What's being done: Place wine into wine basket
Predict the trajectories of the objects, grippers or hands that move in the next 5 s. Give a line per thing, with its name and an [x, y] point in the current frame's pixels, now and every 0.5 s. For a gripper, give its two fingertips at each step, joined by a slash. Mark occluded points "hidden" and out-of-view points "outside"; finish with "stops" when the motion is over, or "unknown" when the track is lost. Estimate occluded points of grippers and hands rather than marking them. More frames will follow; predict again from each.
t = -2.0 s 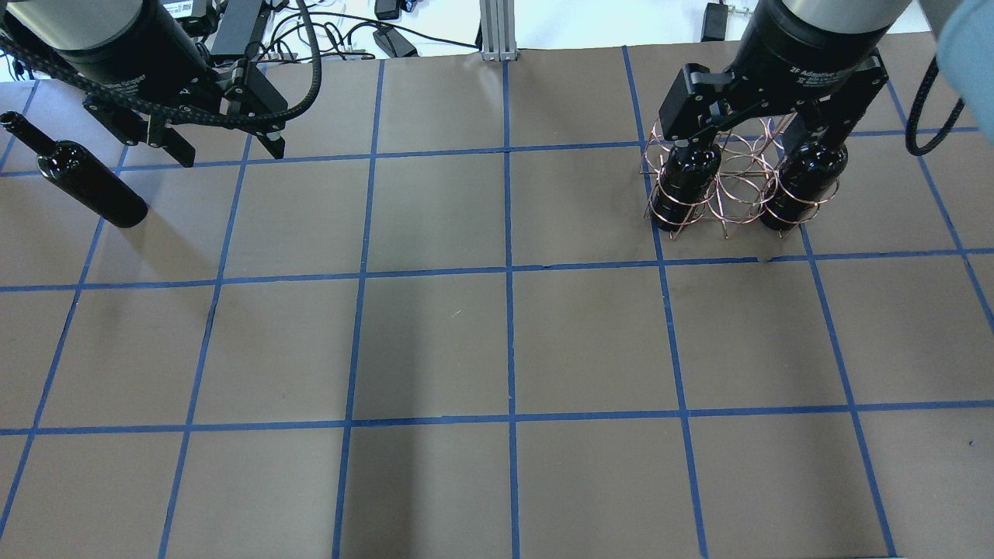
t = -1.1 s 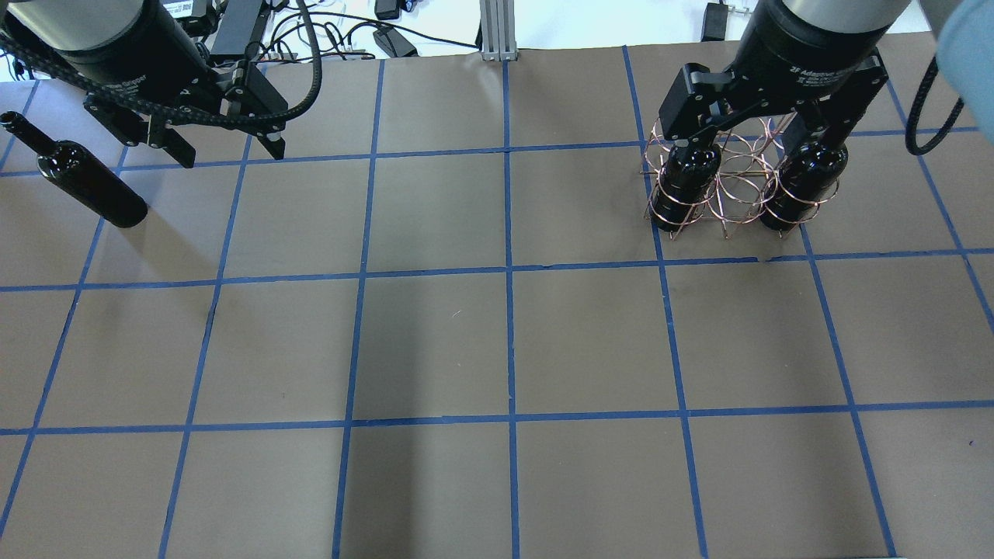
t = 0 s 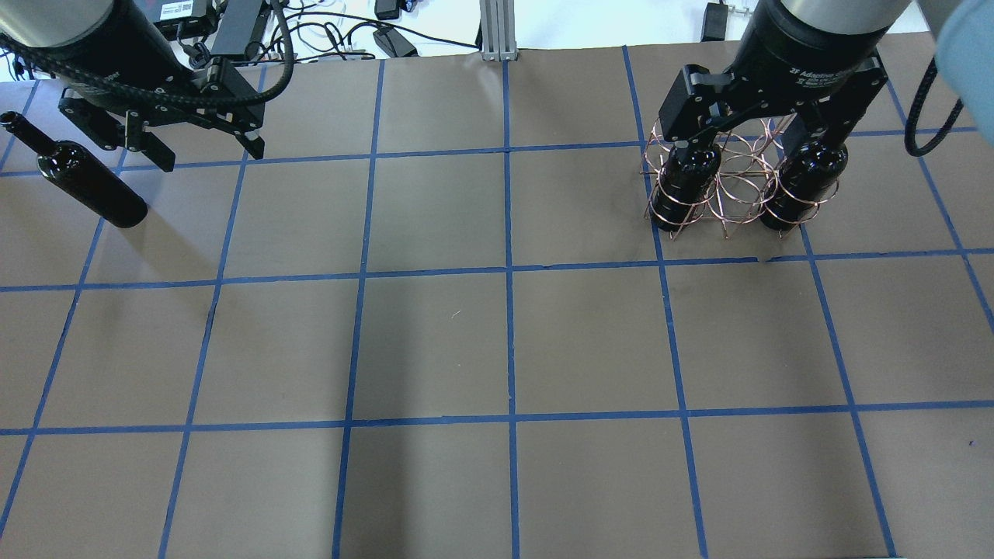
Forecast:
dark wine bottle: [87, 179] [87, 179] [87, 179] [87, 179] [87, 179] [87, 179] [87, 179] [87, 179] [88, 179] [101, 175] [136, 164]
robot's left gripper: [176, 165]/[258, 153] [139, 158]/[220, 147] [45, 129]/[121, 129] outside/[36, 117] outside/[12, 120] outside/[22, 123] outside/[41, 124] outside/[48, 130] [11, 139]/[48, 137] [24, 138]/[43, 137] [40, 122]/[60, 120]

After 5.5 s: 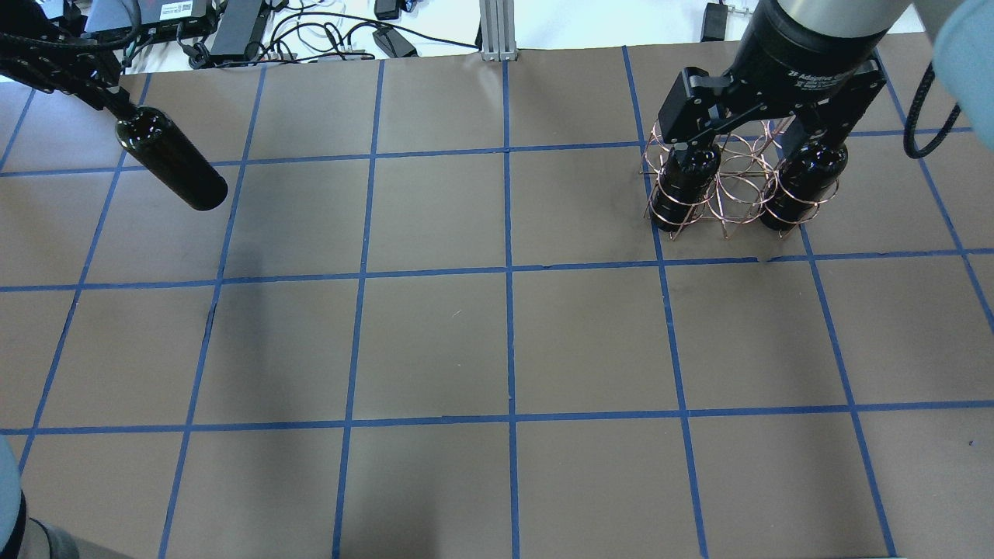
dark wine bottle: [168, 154] [265, 171] [363, 225] [411, 258] [422, 276] [421, 285] [424, 298] stops
robot's left gripper: [103, 102]/[124, 100] [207, 118]/[231, 115] [326, 176]/[351, 173] [377, 215]/[401, 213] [394, 235]/[417, 235] [394, 246]/[418, 246] [395, 251]/[418, 251] [392, 251]/[422, 251] [358, 231]/[428, 231] [260, 163]/[338, 153] [164, 147]/[242, 136]
robot's right gripper: [685, 157]/[780, 150] [685, 157]/[780, 150] [684, 157]/[780, 150] [684, 157]/[780, 150] [686, 158]/[781, 151] [686, 158]/[781, 151] [685, 159]/[780, 152] [685, 158]/[781, 152] [685, 159]/[781, 154] [665, 158]/[759, 160] [529, 185]/[615, 197]

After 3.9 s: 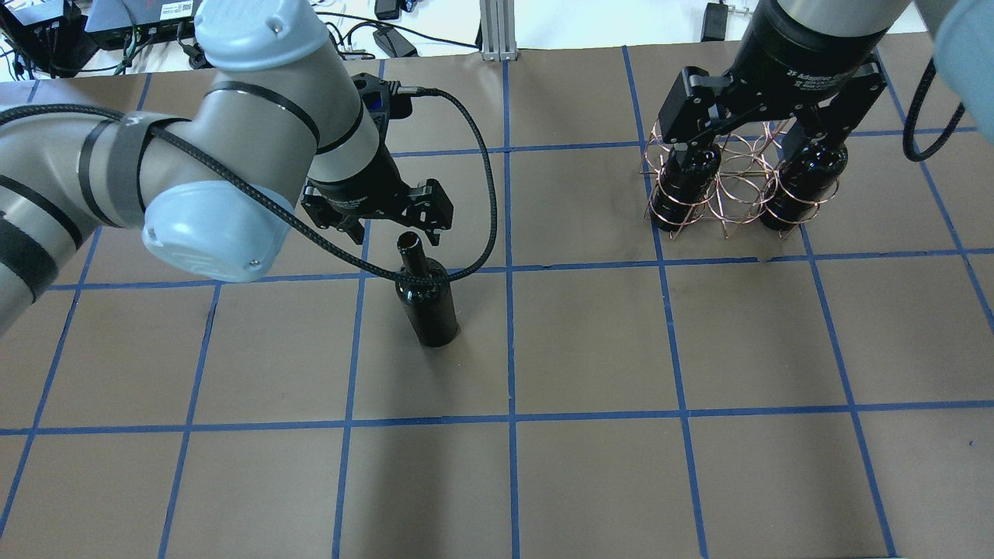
dark wine bottle: [424, 300] [424, 300] [424, 300] [424, 300] [424, 300] [424, 300] [425, 296] [428, 288] [447, 275] [572, 237] [723, 206]
robot's left gripper: [364, 236]/[432, 237] [279, 172]/[357, 163] [171, 146]/[249, 135] [157, 151]/[235, 141] [156, 153]/[235, 144] [158, 157]/[237, 148] [159, 164]/[238, 154] [158, 165]/[237, 155] [160, 168]/[239, 159] [166, 169]/[245, 160] [204, 170]/[284, 165]
robot's right gripper: [685, 159]/[781, 154] [674, 157]/[769, 158] [554, 178]/[642, 188] [416, 239]/[496, 251] [385, 244]/[458, 255] [383, 243]/[450, 253] [398, 252]/[435, 258] [402, 258]/[429, 262] [425, 230]/[450, 234] [562, 177]/[591, 179] [738, 136]/[769, 135]

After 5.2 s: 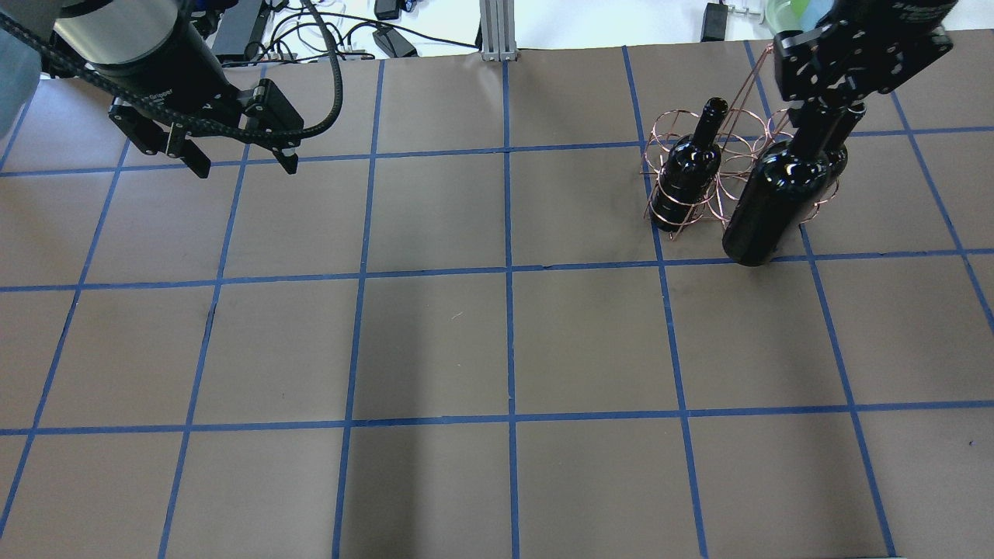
dark wine bottle: [780, 193] [777, 161] [774, 129] [772, 117] [770, 125] [763, 138] [752, 164] [748, 178] stops
robot's right gripper: [794, 119]/[825, 117] [829, 58]/[859, 56] [801, 40]/[829, 37] [791, 45]/[817, 43] [789, 53]/[815, 50] [779, 66]/[804, 64] [764, 101]/[787, 98] [756, 119]/[778, 115] [772, 104]/[839, 92] [760, 143]/[855, 136] [720, 183]/[823, 182]

